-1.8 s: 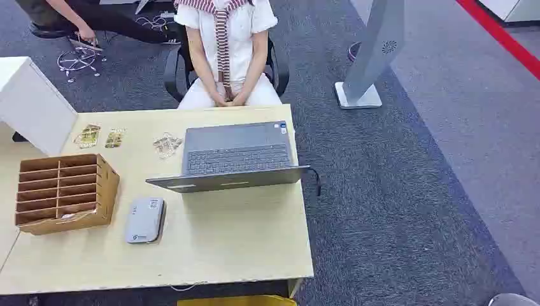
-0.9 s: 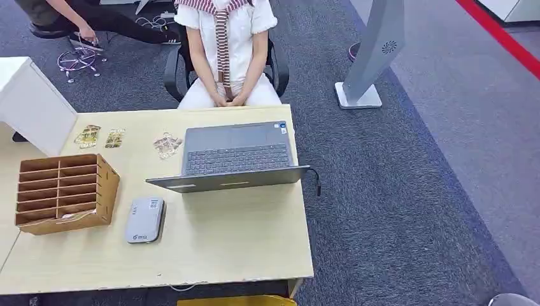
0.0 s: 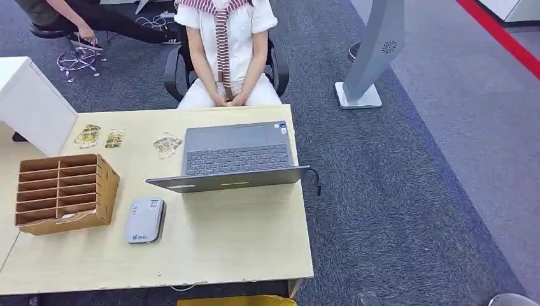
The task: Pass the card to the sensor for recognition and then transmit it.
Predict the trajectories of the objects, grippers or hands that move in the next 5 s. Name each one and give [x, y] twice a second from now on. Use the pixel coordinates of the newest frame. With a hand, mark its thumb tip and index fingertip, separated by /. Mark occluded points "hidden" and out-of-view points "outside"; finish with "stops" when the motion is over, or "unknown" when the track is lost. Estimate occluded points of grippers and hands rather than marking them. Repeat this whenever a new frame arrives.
yellow patterned card: hidden hidden hidden hidden [129, 109] [103, 136] [99, 130] [97, 114] [96, 107] [92, 104] [95, 134]
robot hand: outside outside outside outside [63, 219]/[3, 208] [83, 175]/[28, 128] [92, 141]/[59, 80] [106, 114]/[76, 55] [100, 109]/[86, 77] [94, 106]/[91, 93] [103, 134]/[100, 123]
human hand on the left: [227, 99]/[228, 106] [227, 99]/[228, 106] [196, 97]/[193, 104] [165, 96]/[157, 102] [131, 103]/[121, 108] [104, 133]/[94, 134] [99, 128]/[89, 129] [97, 109]/[86, 115] [95, 103]/[83, 104] [98, 105]/[95, 108] [164, 105]/[165, 111]

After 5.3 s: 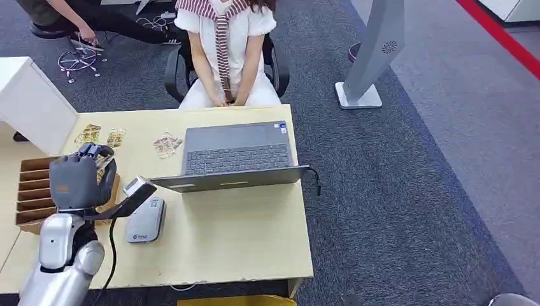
yellow patterned card: [100, 163] [100, 171] [110, 180] [120, 189] [128, 196] [138, 202] [148, 209] [135, 212] [115, 237] [79, 202] [53, 136]
robot hand: [112, 161]/[110, 152] [111, 171]/[110, 161] [118, 181]/[116, 171] [124, 191]/[123, 182] [130, 198]/[130, 189] [138, 205]/[139, 195] [147, 211]/[149, 201] [137, 216]/[139, 205] [123, 242]/[124, 228] [84, 207]/[82, 191] [56, 141]/[53, 128]
human hand on the left: [225, 101]/[224, 107] [230, 93]/[233, 103] [229, 95]/[230, 104] [228, 96]/[227, 105] [228, 97]/[225, 106] [228, 97]/[226, 106] [229, 97]/[226, 106] [227, 97]/[224, 106] [205, 89]/[200, 99] [125, 67]/[126, 80] [69, 84]/[69, 110]

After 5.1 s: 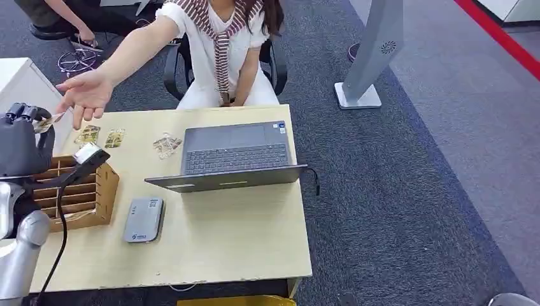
robot hand: [51, 128]/[47, 115] [64, 138]/[42, 95] [74, 167]/[50, 118] [83, 200]/[62, 151] [93, 233]/[73, 184] [89, 230]/[78, 178] [93, 223]/[81, 171] [95, 224]/[81, 174] [88, 232]/[72, 183] [80, 232]/[62, 184] [71, 230]/[51, 182]
human hand on the left: [58, 87]/[57, 116] [60, 115]/[65, 125] [107, 114]/[110, 121] [164, 106]/[164, 113] [222, 97]/[218, 106] [225, 98]/[223, 106] [217, 104]/[214, 109] [222, 104]/[220, 109] stops
human hand on the right: [230, 104]/[228, 110] [231, 105]/[229, 111] [229, 102]/[227, 109] [227, 98]/[224, 107] [224, 94]/[222, 105] [227, 94]/[224, 104] [229, 104]/[226, 109] stops

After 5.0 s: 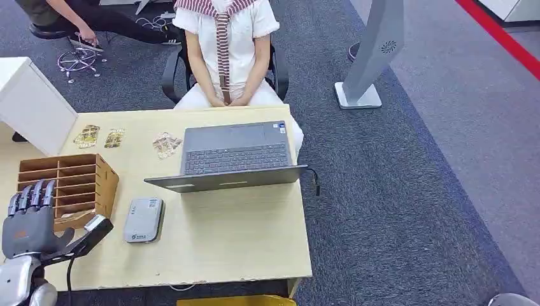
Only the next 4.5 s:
yellow patterned card: [76, 216] [76, 216] [76, 216] [76, 216] [76, 215] [76, 214] [56, 162] [44, 114] [56, 103] [107, 122]
robot hand: [71, 230]/[51, 182] [73, 231]/[55, 182] [74, 231]/[58, 182] [72, 227]/[59, 187] [67, 220]/[60, 196] [62, 213]/[61, 204] [42, 164]/[42, 155] [30, 117]/[31, 107] [47, 105]/[43, 89] [61, 126]/[21, 88]
human hand on the left: [224, 103]/[223, 108] [224, 103]/[223, 108] [224, 103]/[223, 108] [224, 103]/[223, 108] [224, 103]/[223, 108] [224, 103]/[223, 108] [194, 123]/[184, 127] [145, 124]/[135, 135] [77, 99]/[76, 115] [104, 116]/[98, 121]

